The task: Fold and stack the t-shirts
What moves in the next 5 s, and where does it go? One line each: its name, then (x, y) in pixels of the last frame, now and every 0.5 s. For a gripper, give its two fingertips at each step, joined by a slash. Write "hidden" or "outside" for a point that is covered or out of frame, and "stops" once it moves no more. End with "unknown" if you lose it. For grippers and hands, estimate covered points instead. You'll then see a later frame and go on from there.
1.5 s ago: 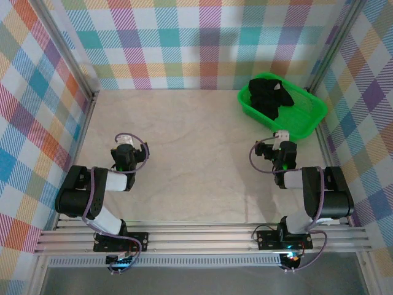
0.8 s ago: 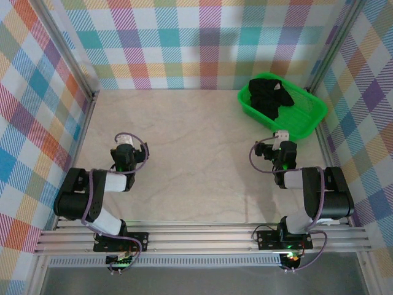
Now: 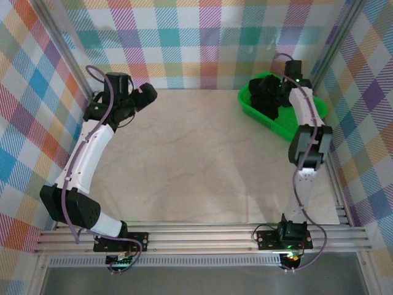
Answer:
black t-shirt: (269, 96) (276, 99) (283, 102) (280, 92) (270, 74) (235, 73) (166, 154) (167, 154) (167, 153) (167, 152) (166, 149)
green plastic basket: (282, 106) (288, 106) (294, 107) stops
robot's left gripper: (134, 105)/(151, 93) (132, 121)/(149, 108) (126, 130)/(143, 117) (132, 130)/(148, 119) (134, 131)/(149, 120) (132, 135)/(149, 123) (122, 147)/(139, 134) (128, 183)/(143, 170) (110, 173)/(119, 160) (122, 161)/(122, 161) (112, 129)/(112, 129)
robot's right gripper: (265, 86)/(280, 98) (261, 104)/(267, 111) (287, 109)/(288, 111) (291, 79)/(292, 81) (279, 73)/(280, 75) (236, 57)/(238, 57) (197, 152)/(213, 146) (201, 158)/(214, 159) (194, 191)/(207, 188) (220, 170)/(220, 170) (237, 117)/(238, 117)

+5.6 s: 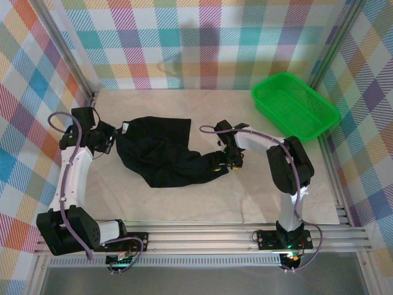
black t-shirt: (165, 152) (173, 139) (186, 116) (184, 142) (183, 149) (182, 149) (182, 145) (177, 129) (170, 108) (174, 113) (188, 123)
robot's left gripper: (114, 136)/(114, 136) (116, 136)/(116, 136) (110, 90)/(110, 90) (119, 159)/(119, 158) (122, 182)/(128, 165) (144, 187)/(148, 167) (144, 165)/(144, 164) (125, 102)/(125, 102) (79, 73)/(78, 72) (105, 30)/(105, 23) (134, 132)/(142, 117)
robot's right gripper: (218, 169)/(231, 168) (223, 159)/(223, 159) (253, 89)/(253, 90) (258, 154)/(258, 154) (253, 166)/(253, 166) (252, 163)/(252, 163) (252, 159)/(252, 159) (254, 99)/(254, 99) (290, 66)/(290, 66) (274, 29)/(276, 30) (236, 103)/(247, 110)

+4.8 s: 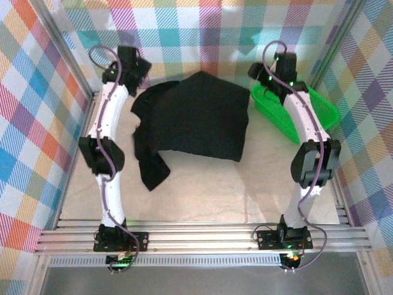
black t-shirt: (191, 122) (184, 125) (189, 132) (192, 135) (191, 135) (190, 135) (189, 135) (193, 139) (198, 143) (199, 145) (194, 145)
robot's left gripper: (135, 87)/(145, 68) (138, 160)/(144, 151) (136, 172)/(142, 163) (127, 175)/(137, 164) (142, 200)/(149, 193) (140, 193)/(140, 193) (129, 189)/(129, 188) (125, 202)/(126, 202) (134, 199)/(147, 185) (145, 145)/(147, 143) (132, 148)/(133, 147)
robot's right gripper: (251, 70)/(264, 78) (221, 128)/(231, 134) (235, 140)/(244, 145) (246, 145)/(256, 150) (249, 156)/(261, 162) (256, 163)/(264, 169) (256, 161)/(257, 161) (265, 167)/(266, 167) (274, 177)/(275, 177) (274, 175)/(274, 175) (270, 172)/(270, 172)

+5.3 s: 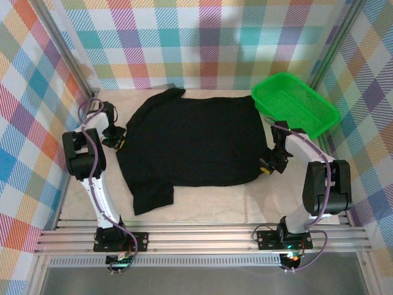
black t-shirt: (190, 146) (190, 146) (190, 146) (190, 146) (189, 148) (188, 160) (189, 154) stops
robot's left gripper: (119, 147)/(120, 145) (122, 164)/(127, 157) (127, 219)/(135, 210) (138, 209)/(138, 209) (122, 210)/(122, 210) (127, 191)/(127, 191) (134, 149)/(134, 149) (131, 149)/(131, 149) (119, 162)/(126, 155) (119, 183)/(122, 180) (113, 180)/(119, 172)
robot's right gripper: (265, 171)/(265, 171) (266, 171)/(266, 171) (265, 170)/(266, 170) (266, 172)/(266, 172) (269, 179)/(269, 179) (267, 183)/(267, 183) (260, 152)/(260, 153) (259, 151)/(259, 152) (258, 151)/(264, 155) (255, 170)/(256, 171) (255, 173)/(261, 177)

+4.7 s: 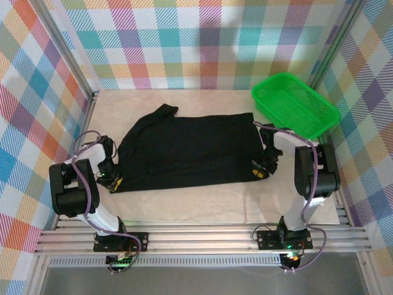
robot's left gripper: (114, 188)/(117, 185) (132, 172)/(139, 161) (149, 175)/(153, 167) (156, 159)/(157, 159) (167, 150)/(167, 150) (158, 146)/(164, 143) (145, 158)/(145, 158) (150, 146)/(151, 146) (141, 162)/(141, 162) (127, 179)/(127, 179) (147, 125)/(151, 115)
robot's right gripper: (257, 174)/(259, 175) (244, 160)/(254, 167) (230, 153)/(239, 159) (230, 153)/(239, 159) (230, 154)/(239, 160) (237, 156)/(245, 162) (238, 155)/(245, 161) (233, 149)/(239, 154) (239, 161)/(245, 165) (235, 179)/(242, 183) (229, 137)/(238, 142)

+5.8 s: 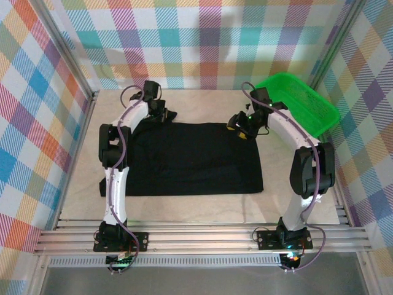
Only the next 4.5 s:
black t-shirt: (183, 158) (183, 158) (183, 158) (178, 158) (169, 158) (166, 158) stops
robot's left gripper: (164, 115)/(164, 115) (144, 111)/(144, 111) (152, 126)/(153, 123) (136, 150)/(136, 149) (120, 146)/(122, 142) (147, 119)/(150, 107) (150, 117)/(151, 114) (137, 110)/(137, 110) (127, 97)/(127, 97) (131, 98)/(131, 98)
robot's right gripper: (230, 128)/(238, 134) (237, 118)/(244, 121) (231, 122)/(238, 125) (216, 144)/(223, 147) (204, 149)/(211, 152) (212, 111)/(221, 116) (214, 110)/(223, 115) (225, 113)/(233, 118) (232, 115)/(239, 119) (230, 119)/(237, 123)

